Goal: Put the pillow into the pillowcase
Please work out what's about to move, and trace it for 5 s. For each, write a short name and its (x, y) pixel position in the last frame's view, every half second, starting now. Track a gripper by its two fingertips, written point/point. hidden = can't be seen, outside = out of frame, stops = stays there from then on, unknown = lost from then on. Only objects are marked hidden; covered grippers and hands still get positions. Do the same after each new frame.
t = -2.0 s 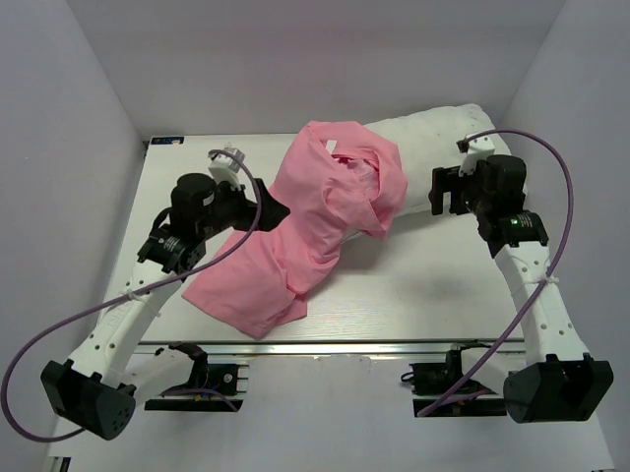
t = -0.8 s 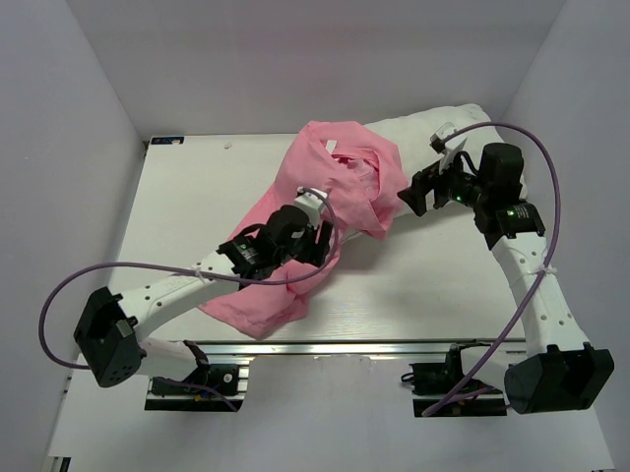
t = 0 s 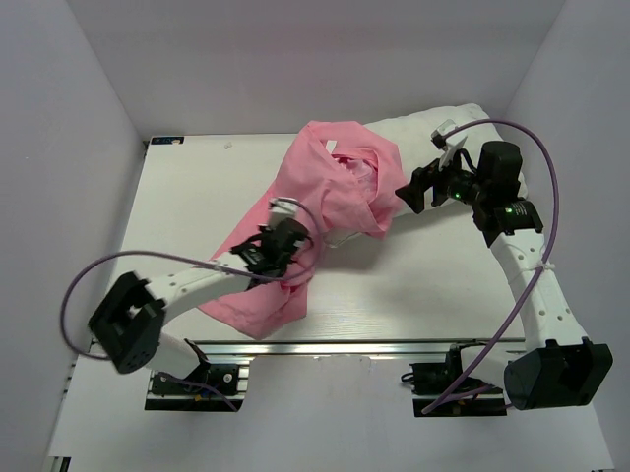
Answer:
white pillow: (409, 172) (409, 172) (409, 172) (409, 172) (410, 171) (413, 168) (429, 162) (425, 171) (415, 182) (410, 191) (404, 202)
pink pillowcase: (297, 223) (280, 225) (252, 245) stops
robot's left gripper: (275, 245)/(275, 245) (206, 234)/(206, 234) (171, 220)/(197, 206) (214, 209)/(241, 199) (237, 206)/(262, 198) (253, 204)/(278, 199) (263, 208)/(281, 206) (261, 224)/(279, 224) (271, 231)/(272, 231) (267, 222)/(267, 222) (261, 227)/(276, 227)
robot's right gripper: (396, 190)/(420, 171) (388, 196)/(409, 173) (371, 199)/(390, 172) (359, 168)/(382, 149) (327, 160)/(350, 146) (348, 167)/(348, 167) (395, 144)/(395, 144) (396, 147)/(396, 147) (386, 159)/(386, 159) (377, 167)/(377, 167) (368, 179)/(368, 179)

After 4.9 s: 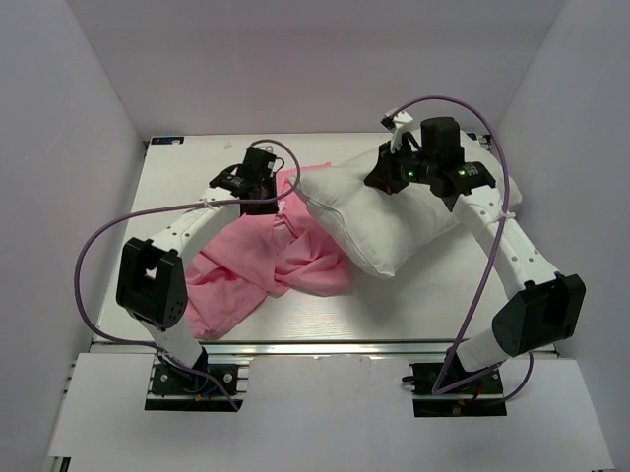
white pillow: (404, 202) (405, 202) (407, 201) (408, 201) (407, 201) (398, 210) (388, 213) (377, 203) (375, 190) (382, 184) (387, 187)
pink pillowcase: (251, 249) (251, 249) (251, 249) (251, 249) (251, 249) (249, 251) (246, 252) (242, 254) (238, 253) stops
robot's left gripper: (263, 211)/(273, 211) (264, 249)/(281, 250) (262, 246)/(279, 247) (254, 257)/(263, 259) (259, 239)/(260, 239) (260, 225)/(260, 225) (263, 210)/(263, 210) (273, 218)/(273, 218) (275, 220)/(275, 220) (273, 208)/(273, 208) (292, 215)/(292, 215)
robot's right gripper: (367, 180)/(367, 180) (371, 181)/(371, 181) (371, 185)/(371, 185) (372, 186)/(372, 186) (371, 187)/(371, 187) (357, 195)/(357, 195) (335, 207)/(335, 207) (290, 186)/(290, 186) (288, 169)/(288, 169) (304, 160)/(304, 160) (293, 180)/(311, 165)

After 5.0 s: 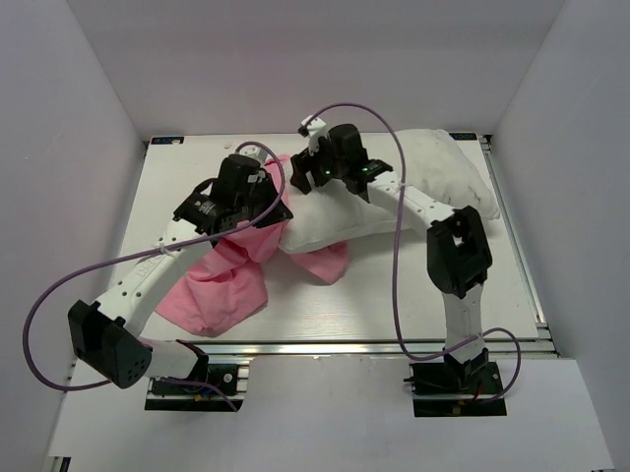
white pillow: (387, 187) (385, 188) (383, 189) (380, 186) (377, 184) (376, 184) (374, 184) (372, 187) (369, 188) stops
robot's left gripper: (292, 215)/(292, 215) (293, 220)/(293, 220) (283, 220)/(283, 220) (272, 224)/(272, 224) (271, 214)/(271, 214) (286, 204)/(286, 204) (301, 205)/(301, 205) (303, 210)/(312, 203) (267, 219)/(287, 205) (258, 166)/(279, 156) (267, 176)/(268, 176)
robot's right gripper: (293, 180)/(311, 165) (346, 230)/(347, 192) (306, 251)/(304, 218) (283, 209)/(283, 209) (276, 200)/(276, 200) (279, 206)/(279, 206) (276, 199)/(276, 199) (273, 228)/(281, 230) (323, 197)/(336, 181) (302, 141)/(318, 118) (313, 161)/(316, 156)

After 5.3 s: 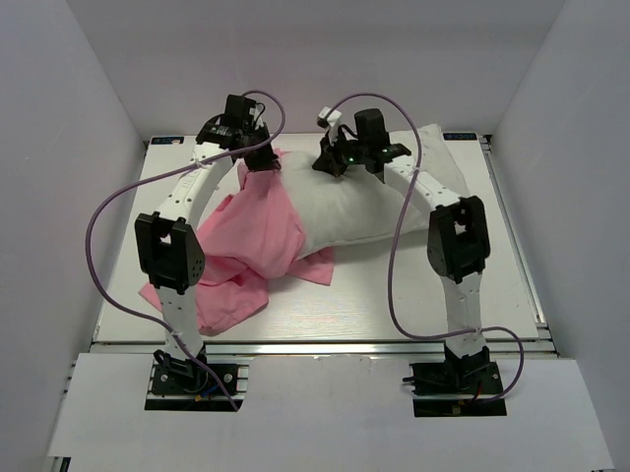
white pillow: (365, 193) (370, 214) (374, 225) (373, 223) (370, 218) (362, 212) (361, 199) (352, 199) (341, 201) stops
pink pillowcase: (241, 250) (240, 218) (243, 211) (243, 227) (237, 232) (229, 219) (225, 200) (221, 197) stops
robot's left gripper: (280, 167)/(280, 167) (306, 143)/(306, 143) (319, 145)/(319, 145) (306, 214)/(306, 214) (286, 155)/(300, 141) (228, 197)/(255, 184) (233, 265)/(253, 247) (231, 242)/(252, 225) (226, 224)/(248, 212) (230, 225)/(251, 215) (251, 209)/(251, 209)
robot's right gripper: (313, 167)/(313, 167) (304, 168)/(304, 168) (328, 141)/(328, 141) (303, 209)/(308, 201) (334, 198)/(340, 160) (321, 280)/(320, 246) (305, 222)/(305, 222) (292, 195)/(292, 195) (292, 183)/(292, 183) stops

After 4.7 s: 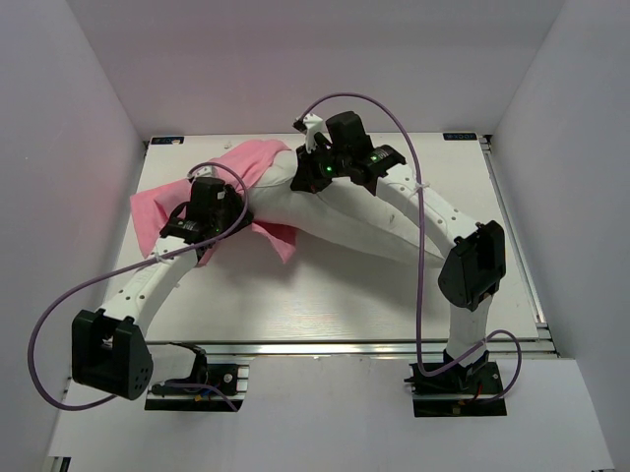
white pillow: (342, 206) (341, 202) (350, 196) (364, 214) (364, 239) (353, 255) (347, 256) (333, 243) (319, 230) (306, 219) (307, 225)
pink pillowcase: (215, 199) (221, 196) (220, 197) (256, 168) (253, 185) (243, 191) (243, 193) (231, 204) (218, 216) (207, 226) (207, 226)
robot's left gripper: (236, 223)/(250, 216) (270, 168)/(270, 168) (300, 160)/(300, 160) (330, 125)/(330, 125) (317, 187)/(317, 187) (294, 212)/(294, 212) (280, 234)/(280, 234) (268, 240)/(283, 223) (229, 163)/(255, 154) (210, 169)/(235, 166) (215, 178)/(237, 177)
robot's right gripper: (292, 186)/(292, 186) (286, 168)/(286, 168) (280, 154)/(280, 154) (320, 143)/(321, 143) (316, 181)/(329, 173) (327, 227)/(343, 205) (301, 230)/(301, 230) (313, 234)/(324, 213) (308, 164)/(327, 146) (290, 184)/(300, 175) (294, 193)/(301, 186)

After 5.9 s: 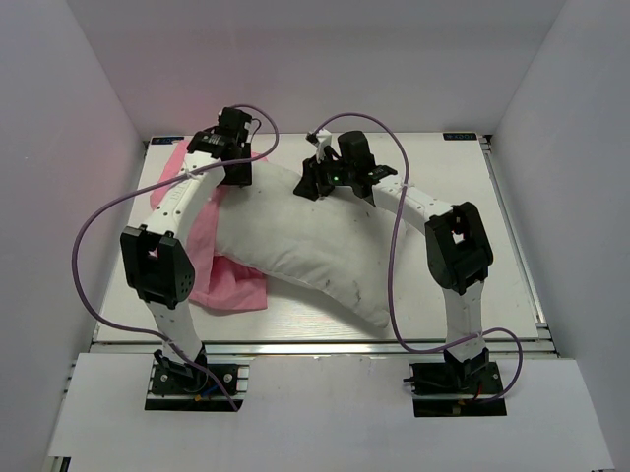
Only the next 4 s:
white pillow: (309, 236) (310, 237) (313, 239) (356, 172) (359, 219) (344, 242) (333, 249) stops
pink pillowcase: (208, 226) (208, 225) (210, 221) (245, 142) (251, 179) (238, 208) (226, 225) stops
robot's left gripper: (216, 183)/(238, 184) (214, 177)/(215, 177) (256, 166)/(256, 166) (295, 113)/(295, 113) (311, 186)/(311, 186) (289, 219)/(289, 219) (234, 172)/(257, 161) (242, 195)/(265, 192) (250, 193)/(250, 193)
robot's right gripper: (293, 193)/(301, 186) (293, 193)/(300, 187) (280, 185)/(280, 185) (318, 120)/(318, 120) (306, 200)/(306, 200) (292, 233)/(292, 233) (281, 249)/(281, 249) (279, 260)/(279, 260) (279, 260)/(279, 260)

